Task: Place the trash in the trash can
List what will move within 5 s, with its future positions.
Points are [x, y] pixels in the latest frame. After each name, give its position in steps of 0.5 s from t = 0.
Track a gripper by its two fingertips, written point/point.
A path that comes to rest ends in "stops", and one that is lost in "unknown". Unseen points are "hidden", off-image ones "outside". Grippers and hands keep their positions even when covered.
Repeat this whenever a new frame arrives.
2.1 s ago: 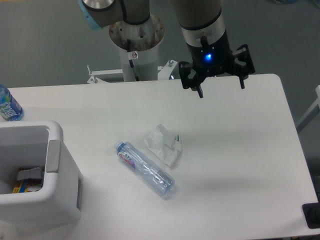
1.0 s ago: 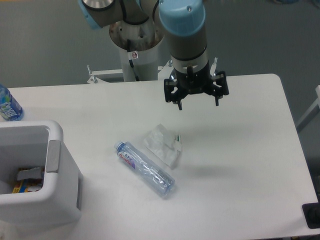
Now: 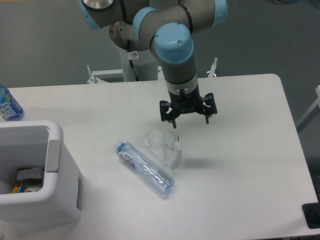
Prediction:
crumpled white plastic wrapper: [163, 145] [163, 145] [163, 145] [163, 145] [165, 146] [168, 147] [170, 149] [177, 157] [157, 168] [77, 162] [16, 157]
gripper: [206, 122]/[176, 127] [198, 127]/[171, 130] [187, 135]/[161, 137] [181, 137]/[156, 139] [185, 132]/[161, 135] [176, 134]/[171, 134] [176, 135]/[176, 135] [186, 143]/[186, 143] [171, 151]/[171, 151] [83, 144]/[83, 144] [25, 138]/[22, 138]

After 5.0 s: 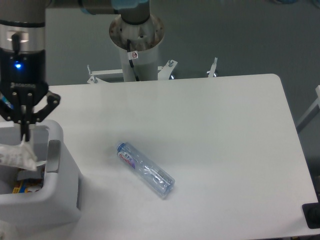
crumpled white plastic wrapper: [16, 157] [19, 169] [21, 175] stops
gripper: [25, 138]/[22, 138] [33, 145]/outside [69, 143]/[24, 145] [171, 146]/[141, 159] [187, 155]/[163, 170] [190, 166]/[168, 182] [188, 177]/[167, 195] [179, 181]/[158, 199] [178, 179]/[157, 195] [175, 179]/[158, 193] [175, 179]/[160, 191]

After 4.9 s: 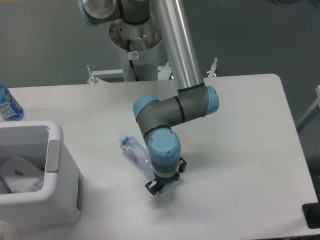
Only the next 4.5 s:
clear plastic bottle: [147, 164] [149, 163] [166, 164] [138, 157] [111, 150] [63, 149] [22, 164] [18, 169] [18, 176] [18, 176]
gripper: [175, 179]/[160, 191] [175, 179]/[162, 190] [199, 178]/[184, 191] [218, 179]/[199, 194] [168, 163]/[140, 174] [90, 166]/[53, 173] [38, 184]/outside [41, 177]/outside [145, 158]/[104, 174] [212, 128]/[177, 139]

